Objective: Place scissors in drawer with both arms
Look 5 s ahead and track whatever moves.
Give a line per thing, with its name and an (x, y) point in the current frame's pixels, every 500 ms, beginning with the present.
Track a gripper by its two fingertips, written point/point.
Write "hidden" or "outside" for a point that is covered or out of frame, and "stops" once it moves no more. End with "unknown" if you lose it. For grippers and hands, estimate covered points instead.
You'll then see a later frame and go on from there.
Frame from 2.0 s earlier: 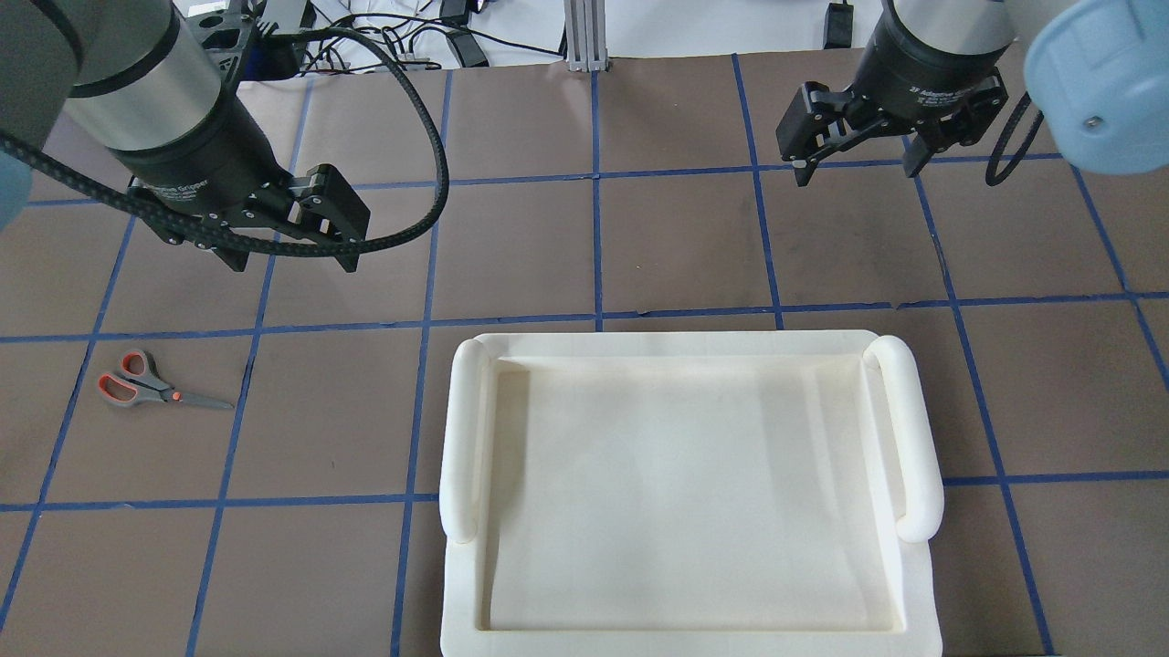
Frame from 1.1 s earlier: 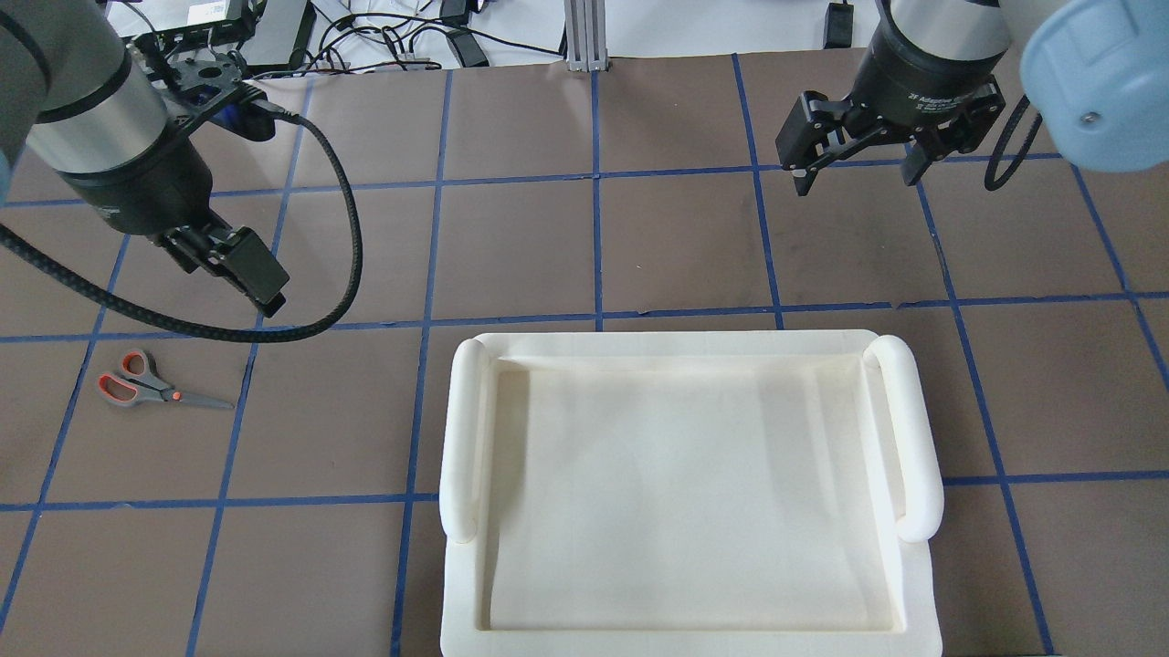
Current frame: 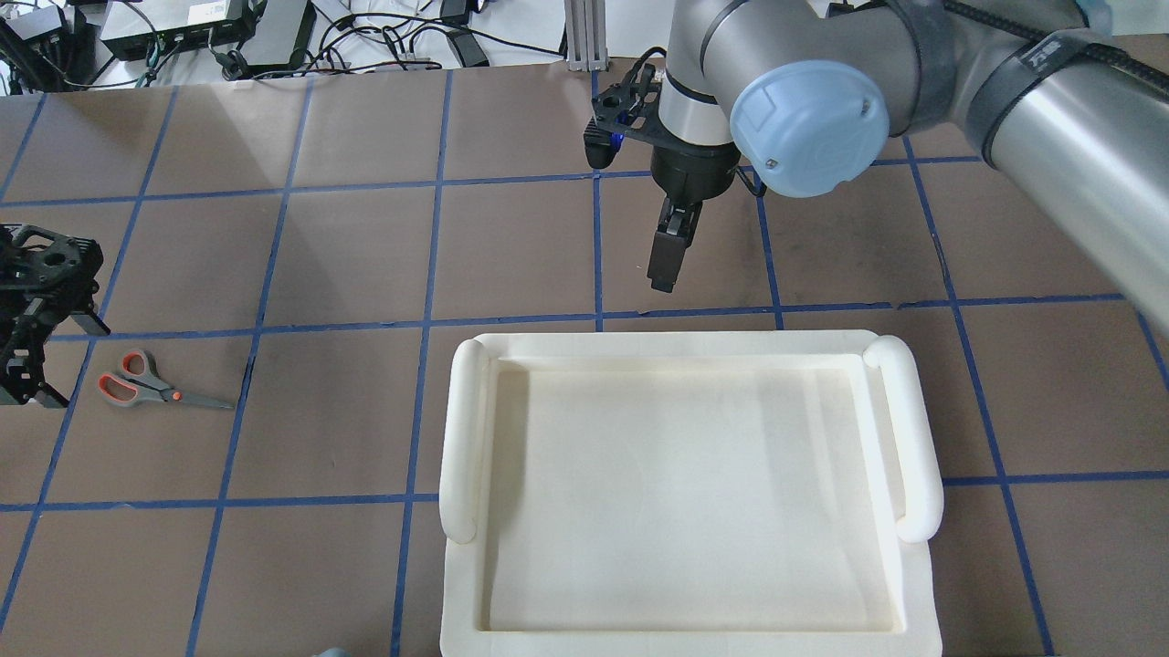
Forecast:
scissors with orange and grey handles: (155, 385) (155, 385) (155, 385) (155, 385) (155, 385) (155, 385) (155, 385) (154, 385) (149, 384) (142, 374) (134, 335)
wooden drawer with white handle: hidden hidden hidden hidden hidden hidden hidden (653, 402) (652, 364) (650, 337) (649, 322)
robot's left gripper: (102, 339)/(64, 405) (126, 322)/(87, 383) (148, 320)/(113, 377) (153, 346)/(116, 400) (161, 356)/(125, 410) (169, 362)/(132, 415) (173, 367)/(138, 414) (172, 372)/(145, 407) (168, 378)/(150, 401) (159, 369)/(142, 389) (147, 327)/(131, 349)
robot's right gripper: (663, 285)/(684, 226) (674, 308)/(664, 250) (663, 332)/(654, 278) (651, 344)/(642, 292) (657, 356)/(647, 304) (658, 363)/(648, 314) (655, 353)/(648, 320) (648, 326)/(643, 298) (647, 279)/(642, 253) (646, 249)/(641, 223) (641, 234)/(636, 208)

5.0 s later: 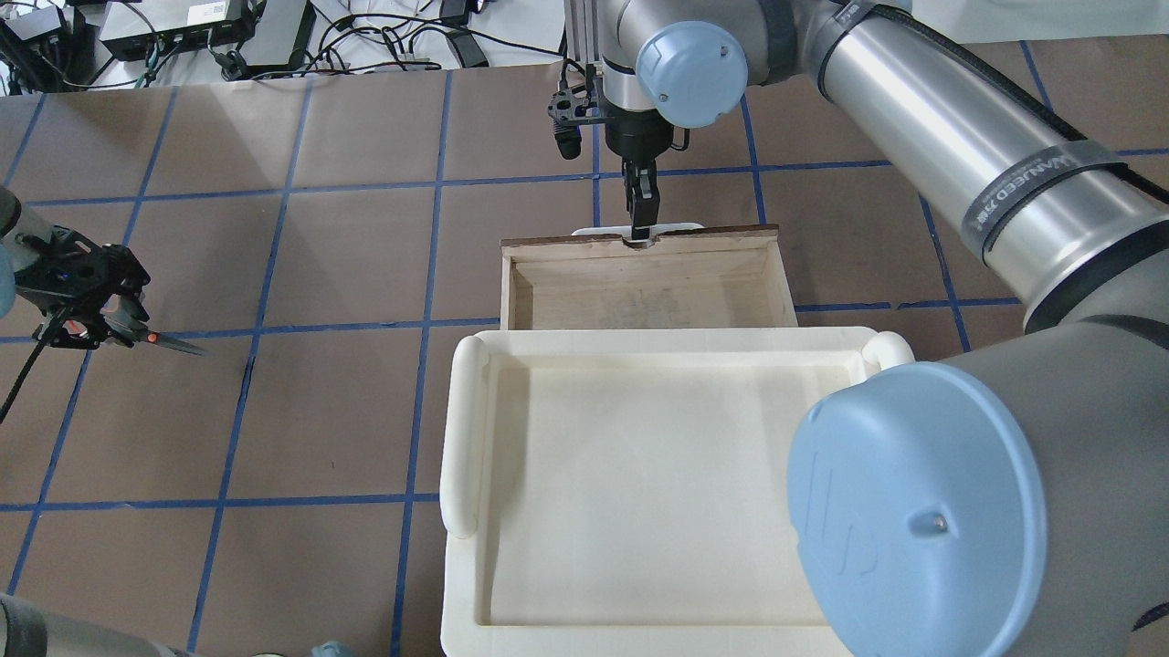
scissors with orange and grey handles: (133, 332) (157, 287) (215, 265) (325, 276) (435, 288) (545, 299) (595, 310) (610, 318) (612, 331) stops
robot's left gripper: (148, 323)/(132, 346) (166, 277)/(151, 301) (217, 255)/(205, 281) (308, 251)/(303, 278) (427, 262)/(431, 289) (544, 289)/(553, 314) (598, 307)/(608, 332) (607, 318)/(616, 342) (609, 324)/(618, 351) (600, 291)/(618, 345) (502, 237)/(533, 295)
robot's right gripper: (641, 233)/(636, 207) (638, 226)/(634, 199) (669, 177)/(674, 119) (743, 179)/(784, 116) (770, 199)/(858, 170) (779, 209)/(878, 194) (795, 198)/(902, 197) (814, 198)/(923, 195) stops

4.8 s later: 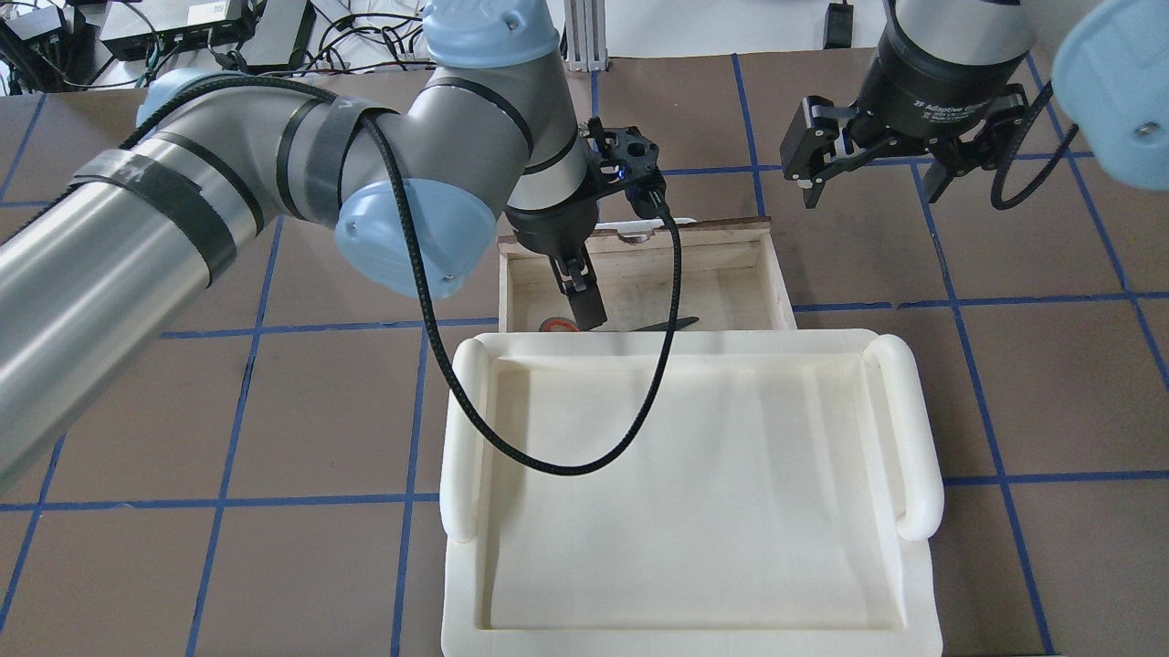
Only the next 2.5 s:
robot's left gripper: (570, 266)/(593, 325) (426, 223)/(470, 274) (284, 210)/(355, 251) (255, 243)/(345, 258) (248, 282)/(342, 290) (252, 256)/(341, 264)

